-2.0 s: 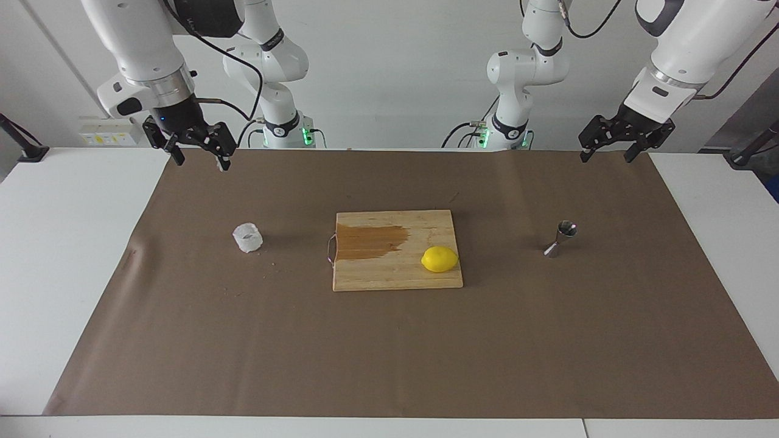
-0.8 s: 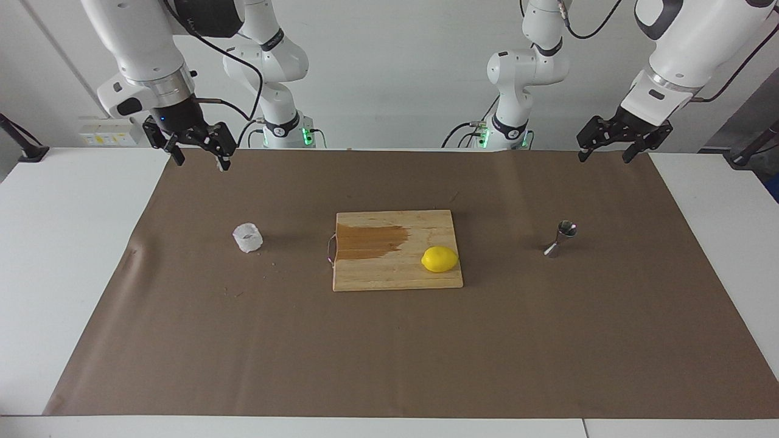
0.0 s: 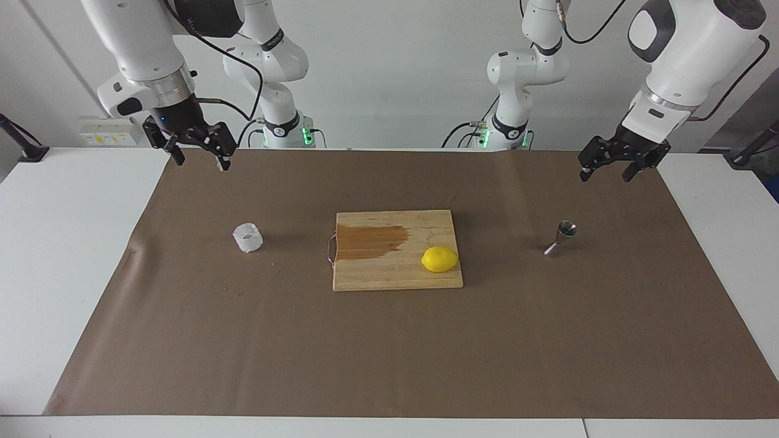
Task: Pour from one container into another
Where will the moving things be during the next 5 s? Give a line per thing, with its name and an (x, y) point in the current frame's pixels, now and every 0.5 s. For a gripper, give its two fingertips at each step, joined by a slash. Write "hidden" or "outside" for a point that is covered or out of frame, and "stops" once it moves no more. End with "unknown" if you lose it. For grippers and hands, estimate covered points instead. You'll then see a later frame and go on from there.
robot's left gripper: (586, 178)/(625, 178) (585, 206)/(607, 199) (574, 225)/(584, 207) (574, 238)/(577, 213) (581, 245)/(581, 219) (581, 250)/(579, 223) (575, 249)/(573, 222) (571, 248)/(570, 221) (567, 246)/(567, 220) stops

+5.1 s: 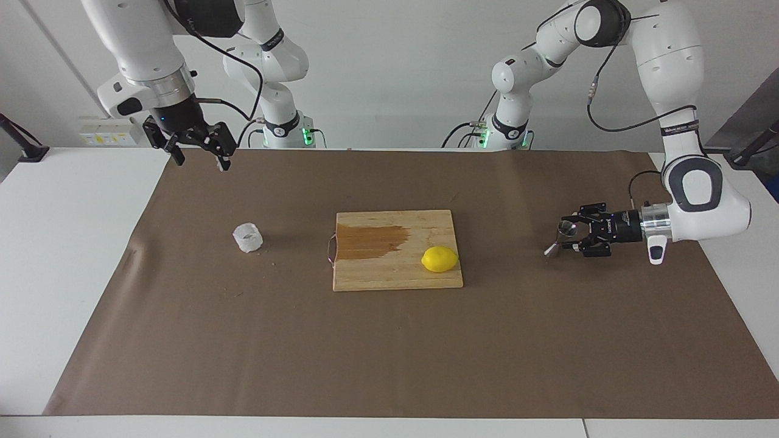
metal jigger: (560, 238) (560, 238) (559, 238) (558, 238) (554, 238) (526, 231) (480, 222) (435, 220) (392, 226) (365, 229) (359, 232)
robot's left gripper: (564, 246)/(564, 223) (565, 245)/(564, 223) (563, 243)/(562, 225) (562, 241)/(561, 227) (559, 241)/(558, 227) (532, 234)/(532, 219) (479, 222)/(482, 207) (432, 224)/(435, 207) (387, 232)/(387, 214) (359, 235)/(357, 219) (357, 238)/(355, 222)

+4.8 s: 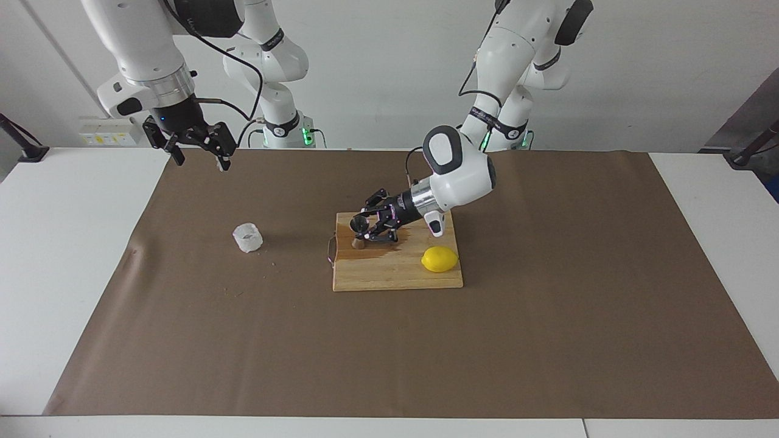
robot's left gripper: (357, 238)/(355, 222) (358, 239)/(355, 222) (359, 241)/(356, 218) (351, 230)/(353, 200) (367, 220)/(371, 191) (405, 222)/(413, 196) (430, 222)/(449, 202) (441, 215)/(470, 202) (485, 209)/(521, 208) (537, 194)/(576, 192) (575, 184)/(615, 182)
robot's right gripper: (183, 162)/(226, 167) (183, 162)/(226, 167) (183, 162)/(226, 167) (183, 162)/(226, 167) (182, 163)/(226, 166) (187, 190)/(230, 175) (197, 213)/(223, 186) (222, 237)/(235, 208) (234, 241)/(240, 213) (244, 245)/(247, 218) (250, 247)/(254, 221)

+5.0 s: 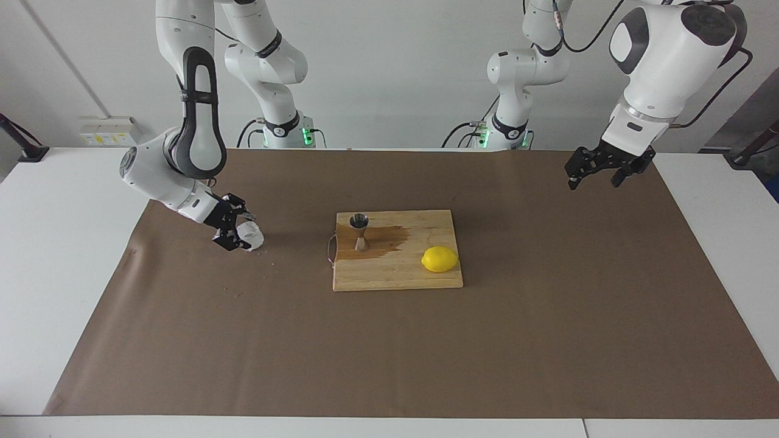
small white cup: (250, 236) (248, 235) (251, 232) (293, 228) (328, 222) (342, 215) (342, 212) stops
robot's left gripper: (574, 186)/(614, 183) (583, 167)/(623, 165) (583, 169)/(623, 166) (582, 169)/(622, 167) (583, 169)/(623, 166) (585, 169)/(625, 167) (581, 170)/(621, 168) (587, 165)/(627, 162) (587, 161)/(627, 158) (587, 153)/(627, 150) (587, 153)/(627, 150)
robot's right gripper: (250, 247)/(254, 221) (251, 245)/(254, 231) (252, 243)/(258, 229) (298, 242)/(305, 227) (331, 232)/(338, 219) (340, 225)/(346, 213) (341, 219)/(345, 208) (335, 218)/(339, 208) (332, 214)/(336, 205) (334, 217)/(336, 208) (338, 221)/(339, 212)

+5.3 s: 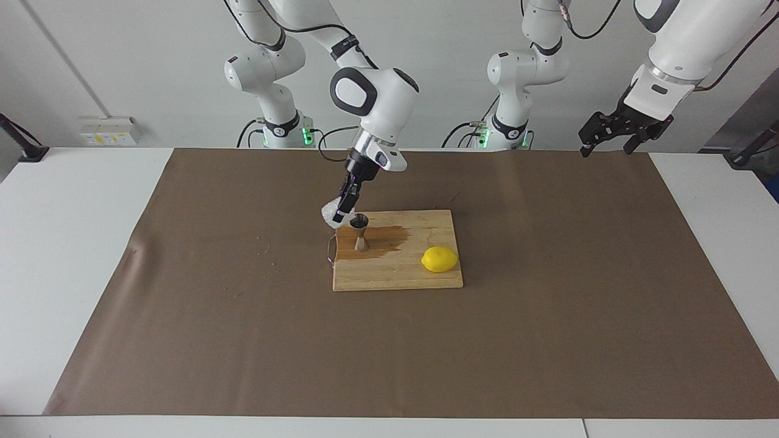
small white cup: (337, 213) (336, 212) (338, 213) (340, 214) (343, 215) (342, 217) (332, 221) (317, 228) (296, 237) (281, 239) (262, 239)
robot's right gripper: (337, 221)/(338, 212) (336, 220)/(338, 212) (337, 220)/(338, 213) (338, 221)/(340, 214) (340, 221)/(342, 214) (339, 226)/(344, 217) (334, 228)/(338, 217) (315, 238)/(320, 224) (296, 249)/(301, 235) (283, 250)/(288, 236) (260, 251)/(266, 238)

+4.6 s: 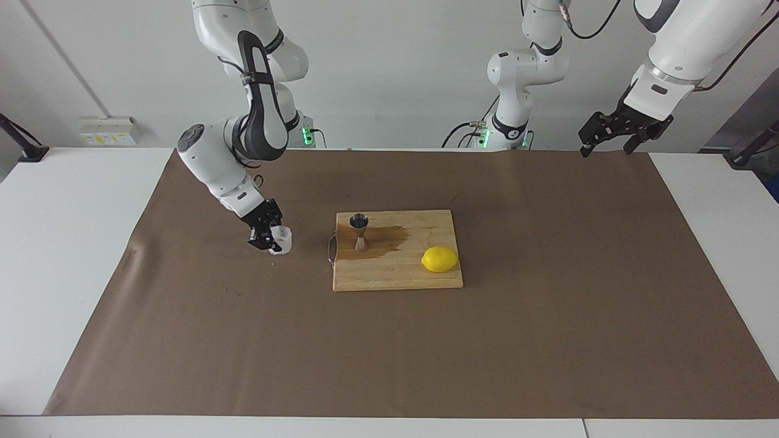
small white cup: (279, 240) (257, 239) (244, 238) stops
robot's right gripper: (280, 250)/(285, 237) (256, 251)/(261, 238) (243, 249)/(251, 234) (229, 243)/(244, 218) (234, 226)/(253, 197) (246, 213)/(275, 187) (219, 206)/(265, 190) (197, 189)/(243, 191) (176, 175)/(222, 181) stops

